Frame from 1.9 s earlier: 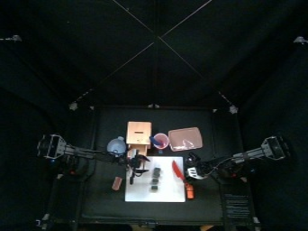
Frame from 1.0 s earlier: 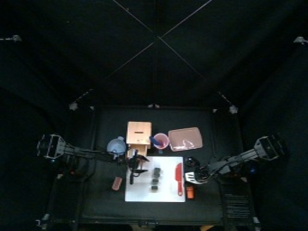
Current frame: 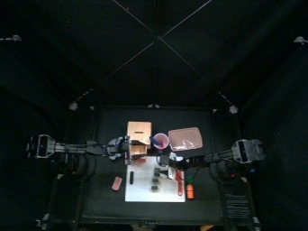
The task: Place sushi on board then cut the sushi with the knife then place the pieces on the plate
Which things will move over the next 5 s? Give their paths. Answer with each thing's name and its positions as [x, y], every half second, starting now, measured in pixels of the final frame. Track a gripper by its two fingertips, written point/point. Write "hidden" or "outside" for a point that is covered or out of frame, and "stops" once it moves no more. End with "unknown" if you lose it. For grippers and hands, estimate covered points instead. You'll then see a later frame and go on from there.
dark green sushi piece: [157, 171] [166, 162] [174, 153] [180, 142] [177, 138] stops
dark green sushi piece: [156, 176] [156, 176] [156, 176] [156, 176] [156, 176] [156, 176] [156, 176] [157, 175] [170, 161] [181, 144] [183, 136]
robot's right gripper: [159, 172]/[160, 163] [157, 174]/[158, 164] [162, 168]/[164, 162] [177, 141]/[182, 137] [172, 142]/[179, 136] [163, 173]/[165, 163] [156, 179]/[158, 168] [156, 178]/[158, 170] [169, 164]/[171, 159] [183, 140]/[187, 137] [178, 138]/[185, 134]

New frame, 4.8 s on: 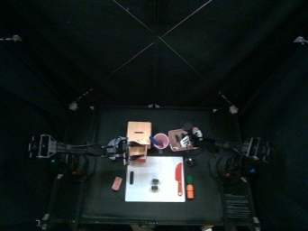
dark green sushi piece: [155, 182] [155, 182] [155, 182] [155, 182] [157, 178] [172, 159] [191, 139] stops
robot's right gripper: [180, 138]/[184, 135] [179, 139]/[186, 135] [163, 179]/[164, 169] [154, 186]/[154, 176] [154, 183]/[154, 177] [178, 152]/[182, 147] [187, 137]/[191, 135] [184, 137]/[190, 134] [181, 143]/[187, 138] [161, 185]/[161, 176] [154, 192]/[154, 183]

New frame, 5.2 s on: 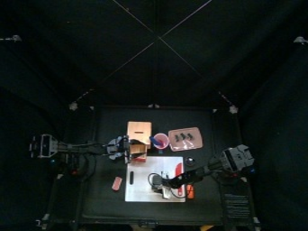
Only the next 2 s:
dark green sushi piece: [154, 189] [154, 187] [182, 151] [188, 144] [195, 137]
robot's right gripper: [154, 193]/[154, 184] [155, 184]/[156, 178] [181, 149]/[185, 145] [191, 136]/[196, 133] [191, 137]/[196, 134]

